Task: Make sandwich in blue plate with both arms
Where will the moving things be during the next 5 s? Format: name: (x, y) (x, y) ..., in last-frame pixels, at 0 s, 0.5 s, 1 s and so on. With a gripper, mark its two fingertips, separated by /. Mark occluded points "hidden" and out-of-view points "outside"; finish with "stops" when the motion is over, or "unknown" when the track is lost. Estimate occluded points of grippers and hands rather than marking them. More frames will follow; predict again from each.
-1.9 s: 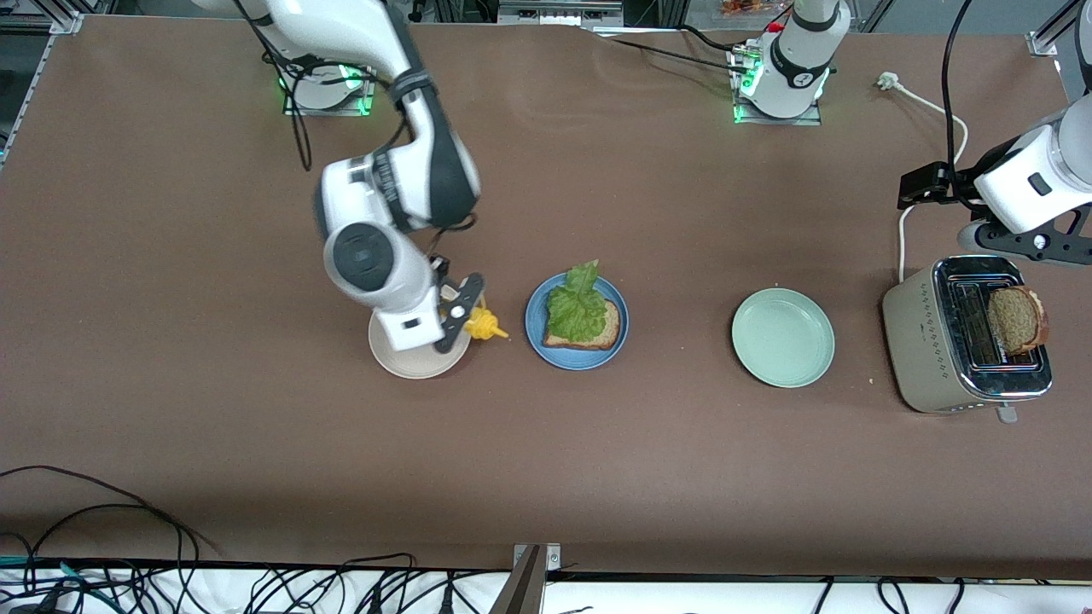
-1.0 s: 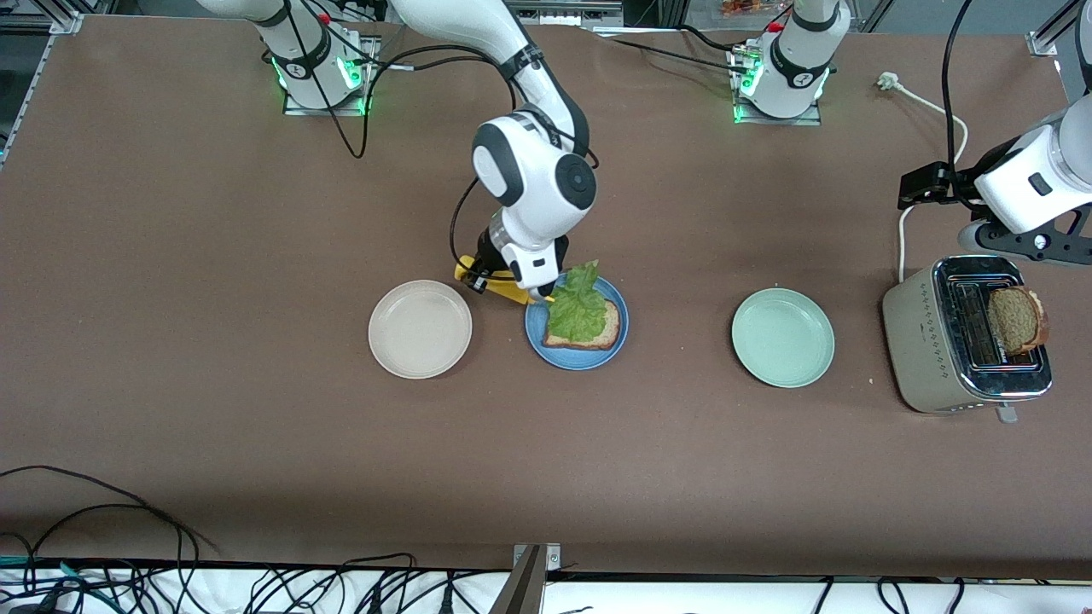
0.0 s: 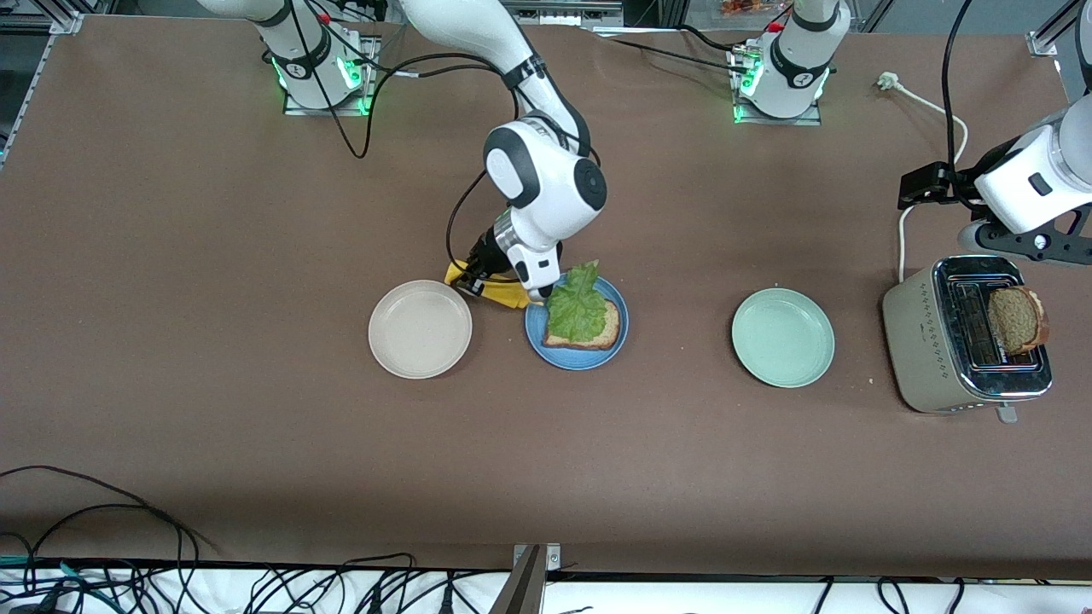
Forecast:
yellow mustard bottle: (490, 287) (500, 317) (426, 331) (342, 335) (308, 338) (310, 335) stops
brown bread slice: (1015, 319) (1015, 319) (1015, 319) (1015, 319) (1015, 319) (1015, 319) (1015, 319) (1015, 319) (1015, 319) (998, 306) (981, 294)
robot's left gripper: (903, 201)/(971, 213) (901, 204)/(968, 215) (901, 204)/(968, 216) (901, 205)/(968, 216) (950, 234)/(1015, 237) (981, 298)/(1046, 298) (1005, 317)/(1068, 321) (1008, 323)/(1061, 326) (1021, 319)/(1033, 320) (1041, 315)/(1047, 315) (1062, 288)/(1068, 289)
robot's right gripper: (454, 287)/(458, 277) (456, 301)/(463, 290) (410, 321)/(416, 309) (344, 327)/(345, 313) (326, 338)/(324, 325) (341, 343)/(339, 331) (337, 342)/(335, 331) (334, 343)/(332, 328) (317, 360)/(311, 316) (231, 343)/(226, 296) (134, 317)/(151, 268)

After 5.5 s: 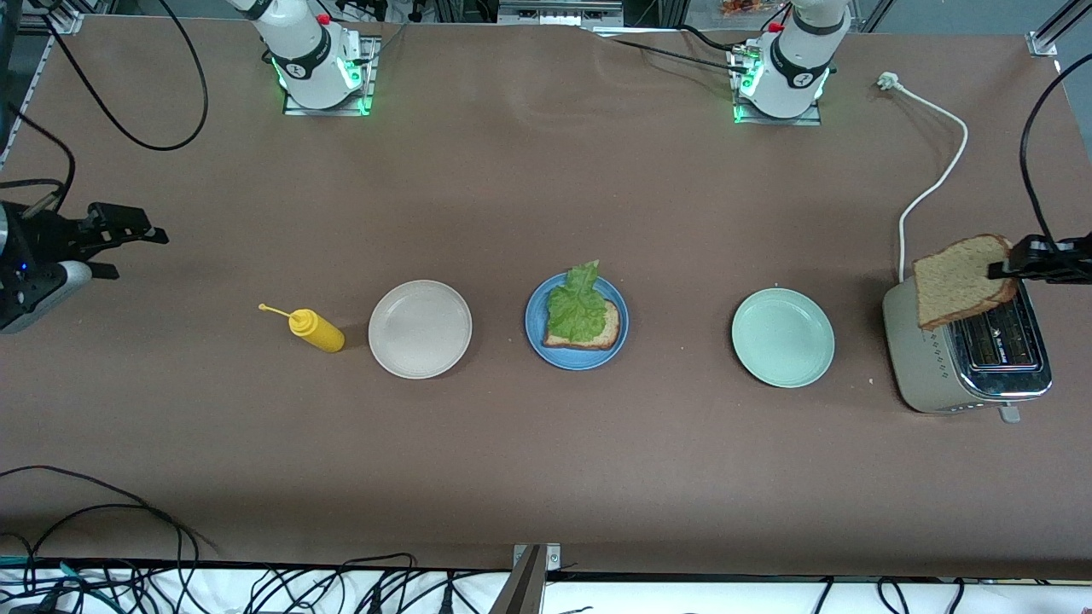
brown bread slice: (964, 281) (859, 284) (754, 287) (649, 290) (573, 294) stops
robot's left gripper: (994, 272)/(999, 274) (855, 268)/(858, 271) (669, 294)/(671, 297) (600, 287)/(602, 288) (596, 301)/(597, 303) (606, 316)/(615, 328) (666, 330)/(688, 353) (741, 329)/(779, 358) (831, 287)/(893, 314) (879, 218)/(952, 239) (881, 201)/(951, 220)
robot's right gripper: (118, 271)/(163, 238) (124, 250)/(181, 228) (124, 250)/(181, 228) (124, 250)/(181, 228) (124, 250)/(181, 228) (125, 249)/(184, 228) (39, 239)/(112, 232) (37, 221)/(110, 216) (39, 220)/(111, 215) (39, 219)/(111, 215) (62, 214)/(128, 207)

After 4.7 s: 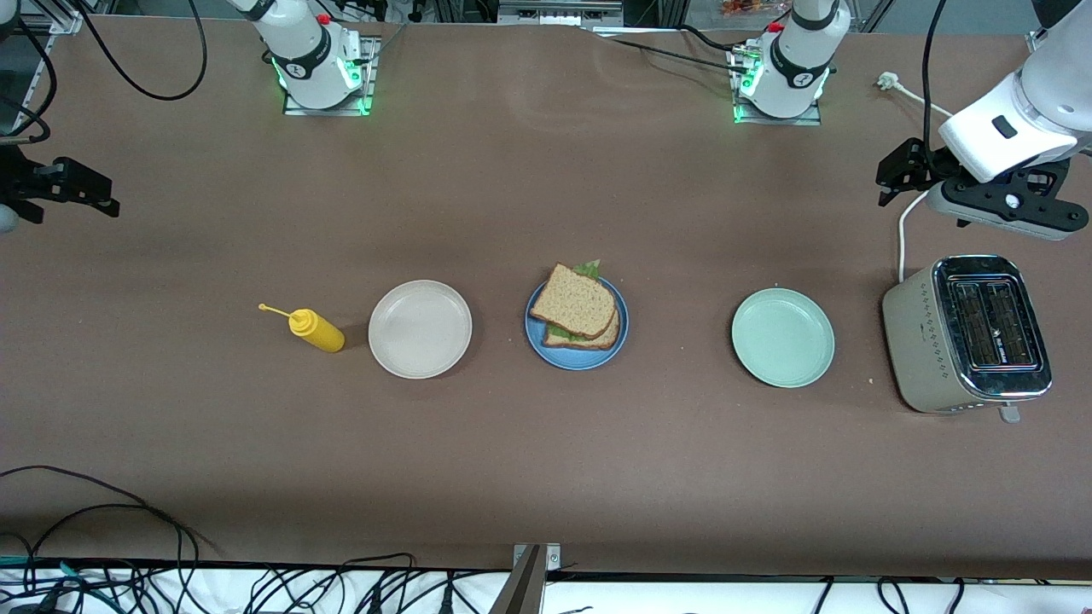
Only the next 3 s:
robot's right gripper: (43, 216)/(114, 211) (68, 215)/(132, 207) (75, 213)/(140, 207) (69, 212)/(136, 207) (68, 212)/(135, 207) (48, 206)/(117, 203) (55, 204)/(123, 200)

